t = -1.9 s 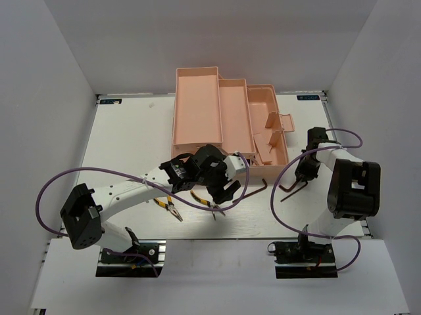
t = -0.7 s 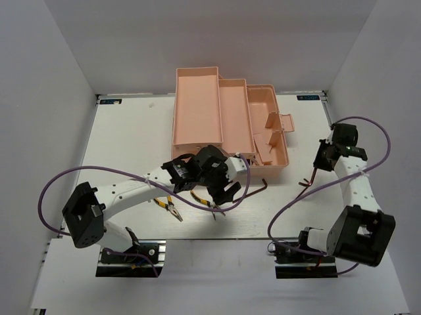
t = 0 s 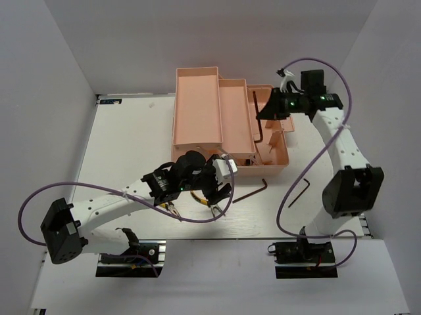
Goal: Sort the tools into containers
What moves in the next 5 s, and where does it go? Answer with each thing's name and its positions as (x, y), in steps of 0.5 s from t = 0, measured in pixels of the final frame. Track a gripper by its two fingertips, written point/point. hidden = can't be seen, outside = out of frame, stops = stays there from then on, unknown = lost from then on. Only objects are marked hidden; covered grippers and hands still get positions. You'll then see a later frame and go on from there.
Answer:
large brown hex key: (258, 117) (249, 122) (240, 127) (234, 130) stops
medium brown hex key: (251, 191) (251, 191) (251, 191) (251, 191) (251, 191) (251, 191) (258, 187) (264, 183) (263, 168) (247, 133) (239, 117)
robot's left gripper: (224, 176)/(231, 194) (224, 177)/(230, 193) (228, 188)/(229, 191) (242, 189)/(246, 199) (244, 189)/(249, 197) (244, 190)/(249, 197) (247, 195)/(249, 198) (248, 200)/(249, 201) (270, 175)/(271, 176) (253, 119)/(254, 119) (235, 112)/(241, 115)
robot's right gripper: (257, 117)/(258, 117) (235, 119)/(237, 119) (255, 124)/(255, 124) (295, 171)/(300, 171) (299, 180)/(302, 180) (299, 179)/(302, 180) (298, 179)/(303, 180) (296, 179)/(310, 181) (300, 178)/(313, 181) (304, 181)/(304, 181) (302, 181)/(306, 181)

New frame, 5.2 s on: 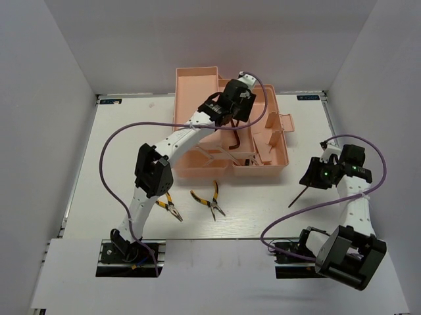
thin brown hex key: (299, 193) (299, 193) (299, 193) (302, 195) (302, 193) (307, 182) (300, 132) (241, 117) (228, 125) (227, 129) (227, 129)
robot's left gripper: (235, 108)/(247, 112) (206, 140)/(220, 150) (197, 158)/(210, 172) (197, 161)/(209, 175) (197, 161)/(209, 176) (198, 163)/(211, 178) (199, 167)/(211, 180) (177, 185)/(193, 188) (161, 200)/(178, 195) (157, 204)/(167, 198) (157, 203)/(164, 198)
robot's right gripper: (301, 182)/(306, 183) (303, 192)/(307, 194) (300, 191)/(305, 193) (305, 190)/(306, 191) (304, 189)/(304, 189) (310, 174)/(310, 174) (304, 123)/(304, 123) (237, 108)/(237, 108) (234, 121)/(241, 122) (264, 149)/(272, 148) (276, 159)/(284, 160)

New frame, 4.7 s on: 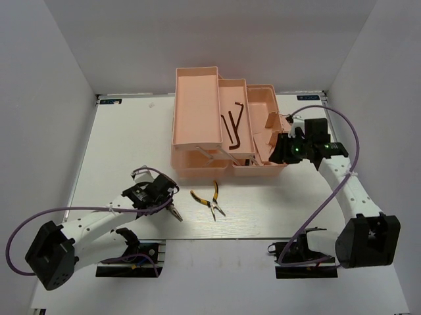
yellow-handled pliers with closed jaws: (168, 203) (168, 205) (167, 195) (181, 139) (204, 109) (198, 114) stops
yellow-handled pliers with open jaws: (209, 201) (209, 201) (209, 201) (209, 201) (209, 201) (209, 201) (209, 201) (209, 201) (209, 204) (210, 219) (205, 221)
robot's left gripper: (156, 205)/(166, 198) (158, 201)/(163, 196) (156, 195)/(157, 194) (166, 128)/(167, 128) (196, 96)/(198, 96) (175, 94)/(196, 91) (138, 158)/(160, 156) (134, 168)/(155, 165) stops
robot's right gripper: (270, 159)/(277, 158) (279, 159)/(286, 160) (280, 159)/(289, 160) (278, 164)/(278, 164) (273, 168)/(273, 168) (245, 191)/(245, 190) (224, 201)/(229, 196) (212, 191)/(218, 187) (212, 194)/(217, 191) (207, 215)/(210, 211) (208, 219)/(208, 218)

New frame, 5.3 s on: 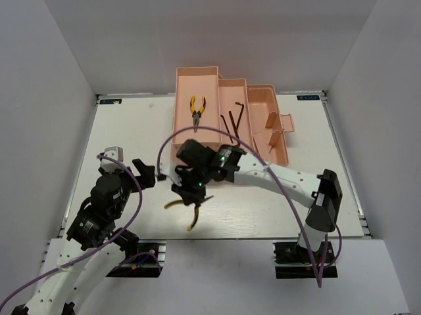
medium brown hex key: (239, 117) hidden (239, 117) (239, 117) (239, 117) (239, 117) (239, 117) (239, 117) (239, 117) (239, 118) (248, 117)
yellow-handled pliers with closed jaws: (198, 114) (198, 114) (198, 114) (198, 114) (198, 114) (198, 114) (198, 114) (198, 114) (198, 114) (199, 116) (213, 110)
yellow-handled pliers with open jaws: (189, 209) (192, 118) (201, 102) (197, 106) (197, 114) (196, 121) (195, 123) (195, 123) (195, 123) (198, 125) (214, 118)
robot's left gripper: (131, 169)/(152, 166) (129, 170)/(150, 166) (129, 170)/(151, 166) (130, 170)/(151, 166) (130, 170)/(151, 165) (130, 169)/(151, 165) (143, 168)/(150, 167) (139, 167)/(157, 164) (138, 164)/(144, 163) (147, 179)/(157, 175) (174, 178)/(175, 178)
robot's right gripper: (186, 202)/(186, 201) (187, 115)/(189, 114) (207, 92)/(208, 91) (197, 100)/(199, 99) (193, 111)/(194, 110) (193, 111)/(204, 106) (208, 155)/(207, 150) (198, 181)/(197, 169) (192, 174)/(193, 165) (194, 171)/(194, 171) (199, 159)/(199, 159)

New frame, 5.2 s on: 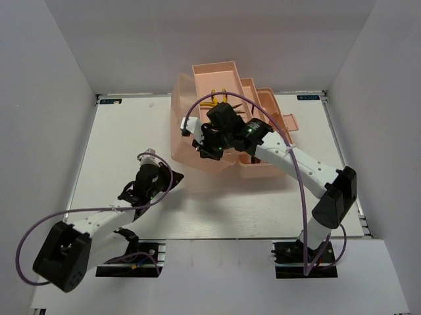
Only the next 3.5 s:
yellow-handled pliers with closed jaws: (220, 108) (227, 112) (229, 113) (229, 114) (239, 116) (255, 126) (259, 131) (262, 134)
yellow-handled pliers with open jaws: (222, 114) (228, 120) (230, 121) (230, 123) (243, 125) (257, 134) (261, 138) (264, 140)
pink cantilever toolbox: (232, 125) (232, 126) (233, 126) (233, 126) (240, 123) (250, 121) (257, 124) (262, 128)
robot's left gripper: (181, 175)/(182, 175) (189, 152)/(190, 151) (189, 149)/(189, 148) (190, 145)/(190, 144) (191, 125)/(192, 124) (224, 99)/(225, 99) (223, 102)/(230, 102) (170, 139)/(190, 144)
robot's right gripper: (201, 155)/(201, 155) (203, 159)/(204, 159) (204, 172)/(207, 159) (214, 147)/(215, 142) (298, 103)/(298, 103) (293, 155)/(293, 155) (301, 153)/(301, 153) (301, 146)/(321, 148)

